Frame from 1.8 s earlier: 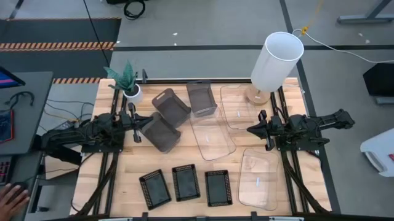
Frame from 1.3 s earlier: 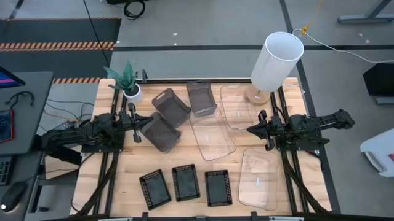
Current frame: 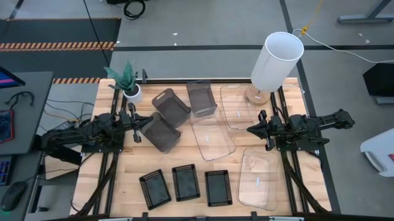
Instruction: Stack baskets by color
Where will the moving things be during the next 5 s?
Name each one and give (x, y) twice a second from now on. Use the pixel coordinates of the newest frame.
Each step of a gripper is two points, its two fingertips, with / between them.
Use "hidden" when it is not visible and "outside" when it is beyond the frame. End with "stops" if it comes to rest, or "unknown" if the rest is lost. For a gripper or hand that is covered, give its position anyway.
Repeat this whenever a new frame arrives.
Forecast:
clear plastic basket: (258, 179) (258, 179) (258, 179) (258, 179) (258, 179) (258, 179) (258, 179) (258, 179) (258, 177) (264, 165) (256, 144)
robot's right gripper: (247, 130)/(247, 129) (251, 121)/(251, 120) (252, 115)/(252, 114) (249, 136)/(249, 136) (253, 146)/(254, 143) (257, 151)/(258, 146) (257, 156)/(258, 150) (261, 158)/(262, 155) (263, 156)/(263, 156) (266, 139)/(266, 139) (256, 112)/(256, 112)

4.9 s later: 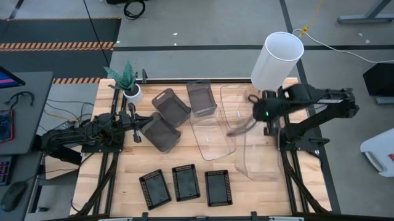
clear plastic basket: (257, 147) (251, 129) (245, 111) (244, 105) (245, 114) (246, 120) stops
clear plastic basket: (240, 107) (240, 107) (240, 107) (240, 107) (243, 116) (246, 121) stops
robot's right gripper: (259, 119)/(259, 119) (245, 86)/(245, 86) (242, 72)/(242, 72) (238, 78)/(238, 78) (238, 92)/(238, 91) (238, 101)/(238, 97) (231, 102)/(230, 95) (208, 110)/(208, 103) (202, 114)/(201, 108) (205, 116)/(205, 114) (204, 114)/(204, 113)

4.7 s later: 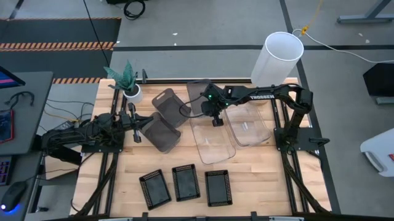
clear plastic basket: (247, 122) (247, 122) (247, 122) (247, 122) (247, 122) (247, 122) (250, 127) (253, 136) (253, 140) stops
clear plastic basket: (247, 123) (247, 123) (247, 123) (247, 123) (247, 123) (247, 123) (249, 128) (252, 137) (253, 141) stops
clear plastic basket: (212, 137) (210, 135) (212, 131) (219, 126) (232, 121) (248, 118) (257, 124) (257, 135) (254, 140) stops
robot's right gripper: (205, 115)/(205, 115) (204, 111)/(204, 111) (206, 107)/(206, 107) (212, 100)/(212, 100) (225, 88)/(225, 88) (242, 78)/(242, 78) (253, 95)/(253, 95) (248, 112)/(248, 112) (242, 118)/(242, 113) (223, 100)/(224, 93) (223, 112)/(223, 106)

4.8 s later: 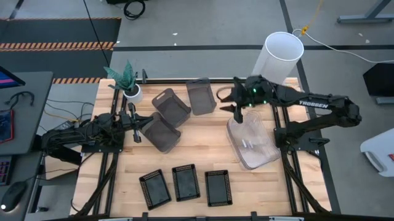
clear plastic basket: (253, 141) (253, 141) (253, 141) (253, 141) (253, 141) (253, 141) (244, 143) (238, 145) stops
clear plastic basket: (252, 142) (252, 142) (252, 142) (252, 142) (252, 142) (252, 142) (243, 144) (238, 146) stops
clear plastic basket: (254, 140) (254, 140) (254, 140) (254, 140) (254, 140) (254, 140) (244, 142) (238, 144) stops
robot's right gripper: (220, 109)/(220, 102) (228, 120)/(228, 114) (221, 142)/(220, 135) (226, 150)/(224, 142) (240, 146)/(238, 140) (239, 141)/(239, 137) (226, 147)/(226, 144) (225, 143)/(225, 140) (237, 138)/(236, 136) (244, 138)/(243, 136) (246, 136)/(246, 134)

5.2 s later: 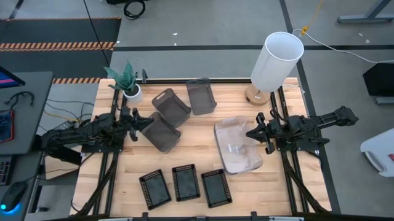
gray translucent basket: (160, 132) (160, 132) (160, 132) (160, 132) (160, 132) (160, 132) (159, 131) (160, 117) (171, 101) (174, 95) (174, 101)
gray translucent basket: (171, 108) (171, 108) (171, 108) (171, 108) (171, 108) (172, 108) (174, 106) (179, 103) (179, 103) (179, 103) (176, 105)
robot's left gripper: (153, 120)/(153, 120) (154, 126)/(154, 126) (157, 129)/(157, 130) (164, 142)/(165, 145) (172, 141)/(174, 148) (172, 142)/(175, 148) (167, 150)/(168, 151) (162, 142)/(163, 142) (176, 122)/(176, 122) (180, 113)/(180, 113) (179, 119)/(179, 120)

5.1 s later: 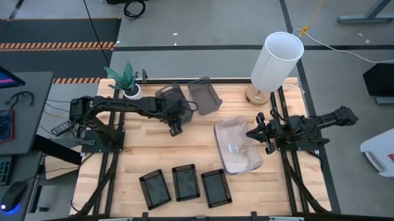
gray translucent basket: (204, 96) (204, 96) (204, 96) (204, 96) (202, 98) (200, 97) (188, 84) (177, 93) (173, 98) (171, 104) (172, 107)
robot's left gripper: (178, 120)/(178, 121) (180, 116)/(182, 123) (204, 107)/(207, 113) (211, 105)/(213, 109) (205, 111)/(207, 115) (206, 112)/(206, 112) (195, 104)/(195, 104) (184, 114)/(184, 114) (180, 117)/(180, 117) (178, 121)/(178, 121) (178, 122)/(178, 124)

